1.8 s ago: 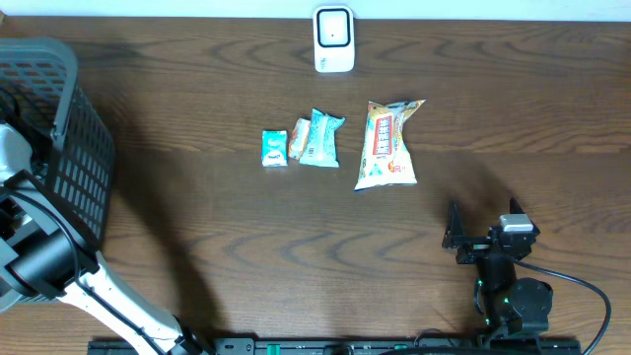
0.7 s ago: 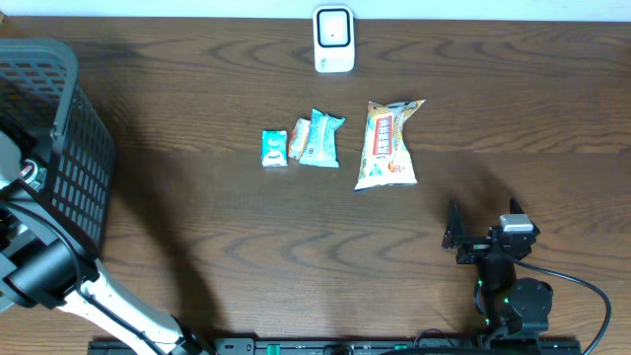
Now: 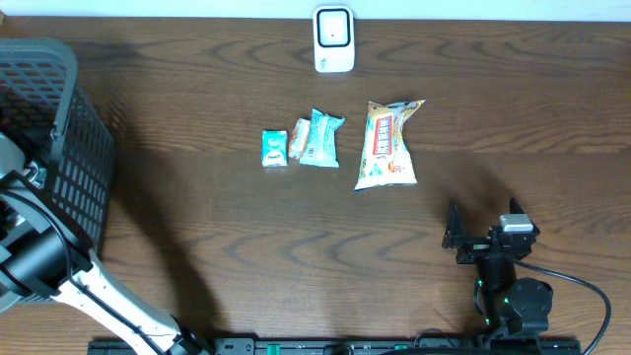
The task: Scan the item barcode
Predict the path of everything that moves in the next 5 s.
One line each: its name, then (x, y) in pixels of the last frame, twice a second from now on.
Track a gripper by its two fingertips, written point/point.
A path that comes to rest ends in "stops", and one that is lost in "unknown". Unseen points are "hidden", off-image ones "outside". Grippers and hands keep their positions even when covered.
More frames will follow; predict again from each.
dark green packet with round label: (34, 175) (49, 189) (61, 201) (61, 203) (61, 204) (62, 204) (63, 204) (63, 204) (63, 204) (63, 204) hidden
robot's left gripper: (6, 165)/(7, 164) (32, 195)/(34, 194) (21, 217)/(55, 180) (41, 223)/(72, 186) (42, 225)/(72, 188) (48, 224)/(72, 194) outside outside/(24, 156) (32, 220)/(66, 184) (46, 213)/(67, 192) outside/(19, 162)

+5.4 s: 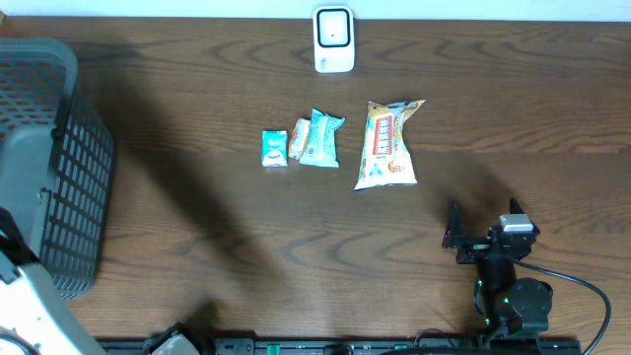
dark green packet with round label: hidden (139, 74) (242, 112) (245, 135) stops
robot's left gripper: outside (166, 42)/(192, 29) (225, 109)/(250, 102) (208, 130)/(245, 123) (156, 156)/(214, 145) (152, 192)/(210, 178) stops
robot's right gripper: (453, 202)/(507, 199) (453, 202)/(507, 199) (453, 202)/(507, 199) (453, 202)/(507, 199) (453, 202)/(507, 199) (453, 202)/(507, 199) (453, 202)/(507, 199) (453, 202)/(507, 199) (453, 202)/(507, 199) (453, 202)/(507, 199) (481, 215)/(543, 193)

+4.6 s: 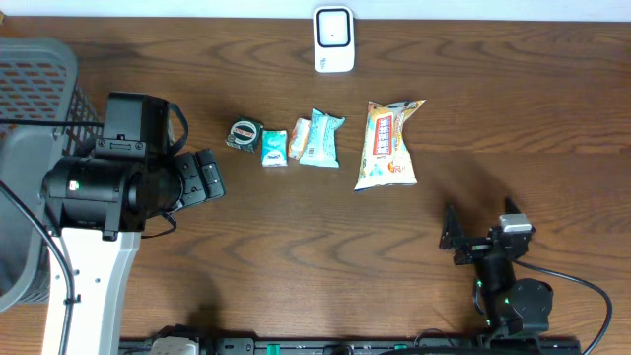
yellow snack bag: (387, 145) (387, 145) (387, 145) (387, 145) (387, 140) (382, 123) (392, 121) (421, 121) (421, 134) (406, 150) (405, 154)
robot's right gripper: (450, 202)/(503, 198) (510, 228)/(577, 205) (438, 80)/(493, 63) (391, 115)/(426, 113) (383, 148)/(387, 149) (374, 121)/(374, 121) (377, 123)/(377, 123) (442, 136)/(442, 136) (440, 143)/(440, 143) (357, 136)/(386, 127) (437, 111)/(437, 111)

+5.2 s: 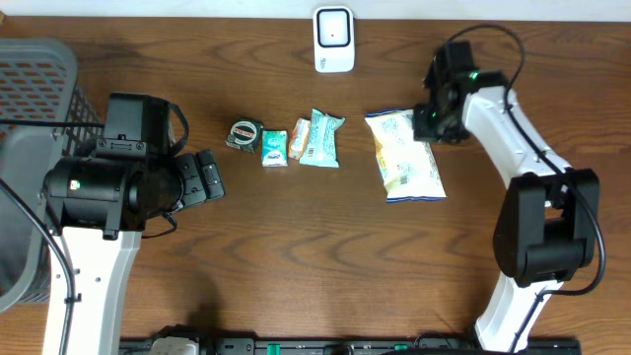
yellow snack bag: (405, 156) (398, 160) (391, 164) (384, 169) (380, 171) (376, 172) (376, 172) (376, 172) (369, 156) (381, 74) (367, 63)
robot's right gripper: (423, 136)/(423, 136) (388, 158)/(388, 158) (376, 166)/(376, 166) (386, 103)/(386, 103) (399, 168)/(399, 168) (384, 163)/(385, 163) (378, 129)/(425, 127) (370, 154)/(400, 156) (372, 163)/(372, 163) (399, 48)/(400, 48) (381, 49)/(381, 49)

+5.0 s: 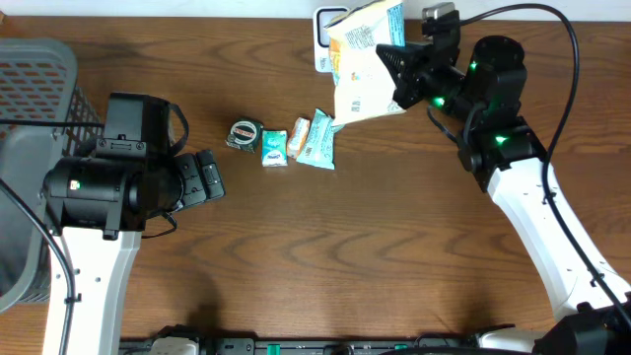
yellow snack bag: (367, 62) (387, 78) (469, 128) (439, 142) (408, 157) (410, 159) (410, 156) (408, 151) (396, 142) (423, 170) (429, 172)
robot's right gripper: (381, 48)/(381, 48) (401, 70)/(401, 70) (481, 127)/(481, 127) (357, 152)/(376, 138) (375, 134)/(400, 121) (377, 152)/(416, 140) (358, 157)/(398, 139) (384, 145)/(384, 145) (383, 130)/(383, 130) (432, 134)/(432, 134) (484, 156)/(508, 169)

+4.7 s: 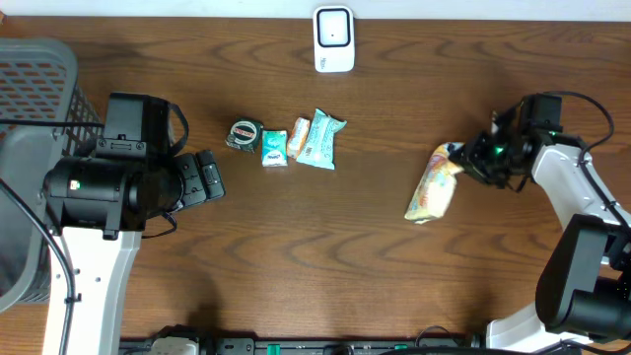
yellow snack bag: (436, 182) (423, 164) (410, 145) (397, 126) (365, 32) (337, 19) (401, 31) (556, 89) (590, 110) stops
robot's right gripper: (452, 158)/(462, 166) (482, 159)/(514, 173) (445, 199)/(460, 205) (401, 125)/(401, 125) (375, 15)/(375, 15) (339, 9)/(339, 9) (391, 6)/(391, 6) (568, 63)/(603, 83) (504, 72)/(530, 97) (328, 124)/(362, 128) (327, 144)/(328, 144)

